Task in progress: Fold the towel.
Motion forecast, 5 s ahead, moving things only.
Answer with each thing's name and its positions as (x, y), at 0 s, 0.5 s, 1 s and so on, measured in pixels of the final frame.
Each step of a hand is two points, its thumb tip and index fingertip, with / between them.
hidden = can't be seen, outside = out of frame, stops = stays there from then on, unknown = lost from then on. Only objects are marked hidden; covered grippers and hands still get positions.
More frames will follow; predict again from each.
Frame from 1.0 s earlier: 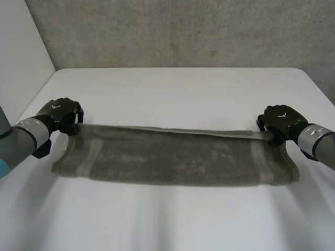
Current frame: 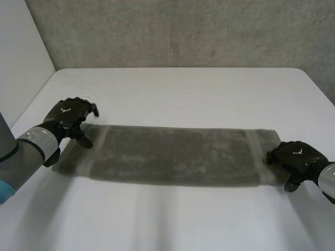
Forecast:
gray towel: (174, 156) (188, 157) (209, 159) (199, 160) (189, 161) (178, 162) (182, 163) (199, 168) (187, 171) (185, 175) (186, 176)
left hand: (90, 146)/(97, 115) (80, 134)/(85, 129) (84, 134)/(88, 119) (100, 138)/(105, 122) (117, 143)/(122, 125) (133, 147)/(139, 129) (129, 152)/(135, 133) (121, 145)/(126, 127) (119, 143)/(124, 125) (122, 139)/(125, 118) (141, 159)/(143, 130)
right hand: (288, 189)/(269, 161) (313, 174)/(296, 154) (307, 109)/(285, 85) (284, 136)/(262, 107) (261, 164)/(239, 129) (238, 192)/(216, 151) (248, 188)/(232, 166) (254, 185)/(237, 164) (166, 204)/(148, 180) (183, 189)/(158, 150) (211, 172)/(191, 125)

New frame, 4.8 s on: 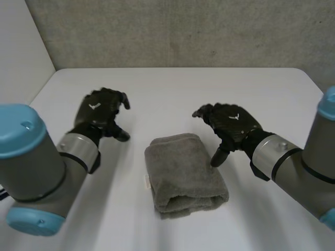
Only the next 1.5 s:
left hand: (127, 138)/(128, 108) (163, 191)/(167, 163) (155, 184)/(156, 141) (125, 112)/(124, 62)
right hand: (215, 164)/(194, 115) (206, 184)/(188, 141) (210, 173)/(190, 128) (254, 92)/(256, 30)

